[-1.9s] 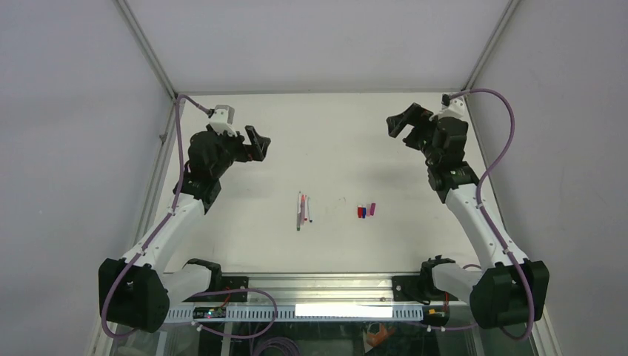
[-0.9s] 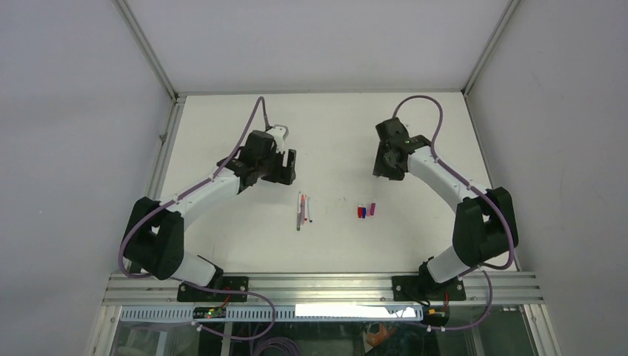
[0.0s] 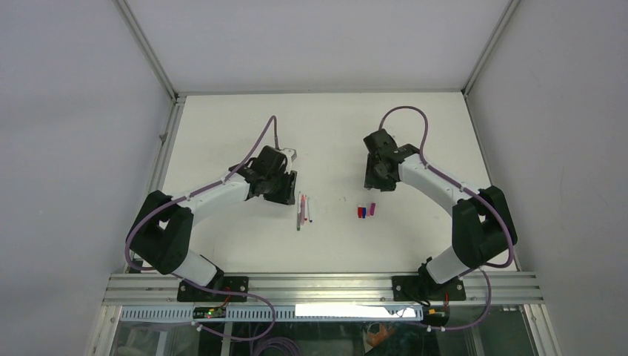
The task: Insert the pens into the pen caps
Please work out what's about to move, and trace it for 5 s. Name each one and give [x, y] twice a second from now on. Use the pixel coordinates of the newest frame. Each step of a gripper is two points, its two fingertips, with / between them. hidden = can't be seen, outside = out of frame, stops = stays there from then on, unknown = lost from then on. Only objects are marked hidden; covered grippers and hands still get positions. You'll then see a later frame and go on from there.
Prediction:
white pen with grey end: [299, 211] [299, 211] [299, 211] [298, 211] [294, 211] [292, 210] [289, 182] [307, 164] [309, 168] stops
robot's left gripper: [284, 200]/[294, 202] [288, 205]/[298, 207] [292, 204]/[301, 207] [292, 206]/[300, 208] [294, 204]/[298, 205] [294, 203]/[295, 203] [291, 171]/[293, 171] [309, 154]/[310, 154] [310, 161]/[312, 162] stops
robot's right gripper: [371, 187]/[382, 188] [370, 185]/[382, 186] [372, 184]/[384, 184] [373, 184]/[385, 185] [374, 184]/[386, 184] [370, 182]/[383, 183] [332, 167]/[345, 167] [311, 166]/[321, 164] [318, 150]/[328, 147] [315, 146]/[325, 145] [312, 142]/[316, 142]

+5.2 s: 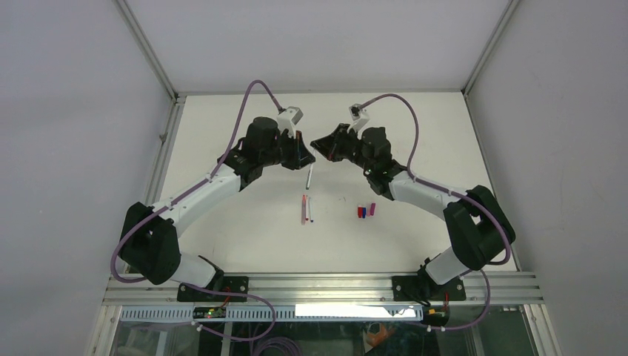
robot's left gripper: [314, 159]/[314, 159] [308, 157]/[320, 161] [314, 166]/[323, 169] [322, 170]/[323, 171] [313, 177]/[314, 178] [310, 182]/[311, 182] [308, 183]/[309, 184] stops
robot's right gripper: [313, 142]/[313, 142] [316, 139]/[316, 139] [318, 137]/[318, 137] [319, 136]/[322, 136] [359, 151]/[371, 153] [374, 188]/[385, 190] [374, 198]/[382, 199] [373, 201]/[380, 202] stops

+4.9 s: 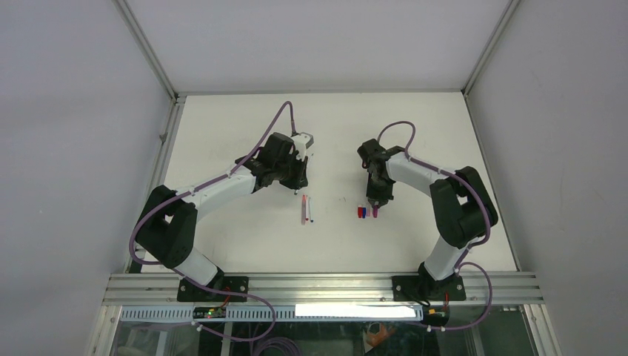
white pen with grey end: [304, 174] [308, 173] [319, 173] [324, 169] [326, 167] [326, 167] [325, 166] [323, 166] [325, 166] [332, 172] [333, 170]
magenta pen cap: [376, 210] [376, 189] [356, 136] [337, 130] [334, 132] [333, 140] [331, 144] [329, 149] [330, 149] [339, 154] [339, 153]
robot's left gripper: [305, 183]/[307, 184] [309, 182]/[310, 183] [324, 181]/[326, 182] [330, 177]/[332, 178] [331, 176]/[332, 177] [330, 174]/[332, 176] [330, 174]/[331, 175] [327, 172]/[328, 173] [329, 172]/[331, 173] [338, 179]/[339, 181] [339, 178]/[340, 179]
robot's right gripper: [376, 205]/[378, 205] [377, 184]/[379, 184] [359, 124]/[361, 124] [337, 116]/[339, 116] [335, 124]/[337, 124] [334, 131]/[336, 131] [332, 135]/[334, 135] [329, 142]/[331, 142] [324, 137]/[336, 136] [332, 129]/[342, 128] [333, 140]/[337, 139]

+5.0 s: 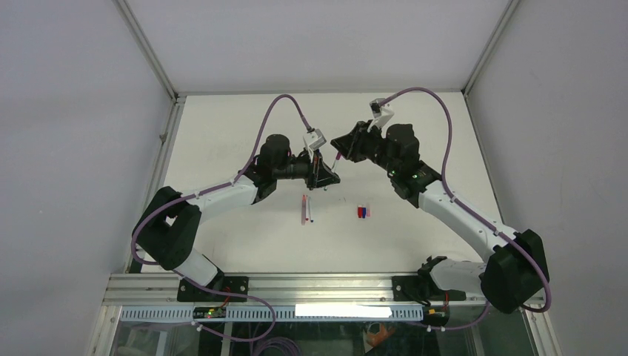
white pen with grey end: [333, 170] [333, 167] [333, 159] [328, 155] [322, 153] [316, 150] [311, 155] [303, 181] [285, 186] [277, 193] [289, 202]
magenta pen cap: [339, 153] [339, 152] [339, 145] [335, 141] [329, 140] [323, 137] [318, 141] [310, 164] [290, 168] hidden [292, 185]
robot's left gripper: [339, 178]/[340, 179] [339, 177]/[339, 178] [337, 165]/[338, 166] [332, 159]/[333, 161] [328, 156]/[329, 157] [322, 150]/[324, 152] [319, 155]/[321, 157] [308, 184]/[310, 186] [283, 196]/[285, 197] [274, 200]/[277, 200] [278, 205]/[286, 205]
robot's right gripper: [333, 140]/[337, 139] [333, 141]/[335, 141] [333, 132]/[335, 132] [328, 129]/[330, 129] [322, 129]/[324, 128] [314, 133]/[316, 132] [312, 139]/[314, 139] [315, 127]/[329, 124] [345, 128]/[361, 126] [333, 162]/[349, 159] [351, 176]/[366, 175]

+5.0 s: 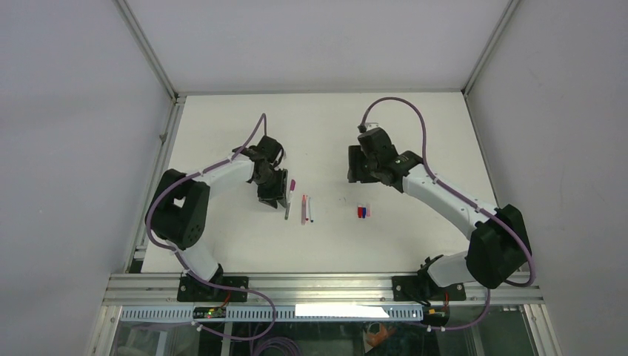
robot's left gripper: [277, 206]/[286, 206] [293, 195]/[301, 196] [293, 202]/[300, 202] [298, 201]/[304, 202] [299, 204]/[305, 204] [298, 207]/[304, 207] stops
robot's right gripper: [350, 175]/[365, 174] [355, 181]/[369, 181] [358, 183]/[372, 183] [359, 184]/[373, 183] [360, 186]/[374, 185] [360, 186]/[374, 185] [360, 187]/[375, 186] [367, 194]/[377, 194] [370, 205]/[380, 206] [368, 206]/[377, 206] [367, 205]/[373, 205]

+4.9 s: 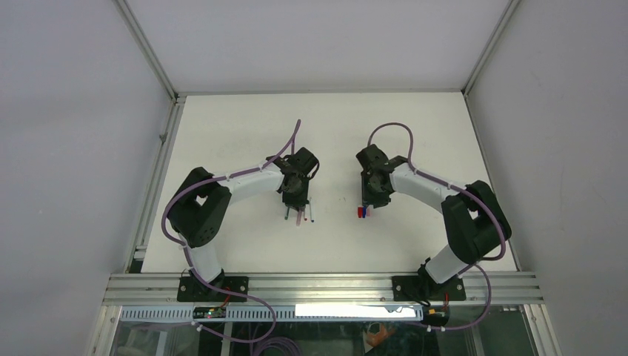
pink highlighter pen: [300, 210] [300, 210] [300, 210] [300, 210] [300, 210] [297, 208] [305, 194] [318, 181] [324, 176] stops
pale pink pen cap: [368, 210] [368, 210] [368, 210] [369, 211] [370, 211] [371, 198] [356, 165] [337, 147] [329, 150] [328, 156] [328, 159]
robot's left gripper: [299, 210]/[302, 210] [299, 210]/[302, 210] [299, 210]/[302, 210] [299, 210]/[302, 210] [299, 210]/[302, 210] [298, 208]/[301, 208] [304, 187]/[307, 188] [323, 177]/[325, 178] stops
robot's right gripper: [367, 205]/[374, 205] [368, 204]/[374, 204] [369, 203]/[375, 203] [369, 205]/[374, 206] [370, 208]/[372, 209] [373, 202]/[373, 202] [358, 155]/[358, 155] [335, 135]/[335, 135] [330, 143]/[330, 143] [329, 150]/[329, 150] [329, 154]/[329, 154]

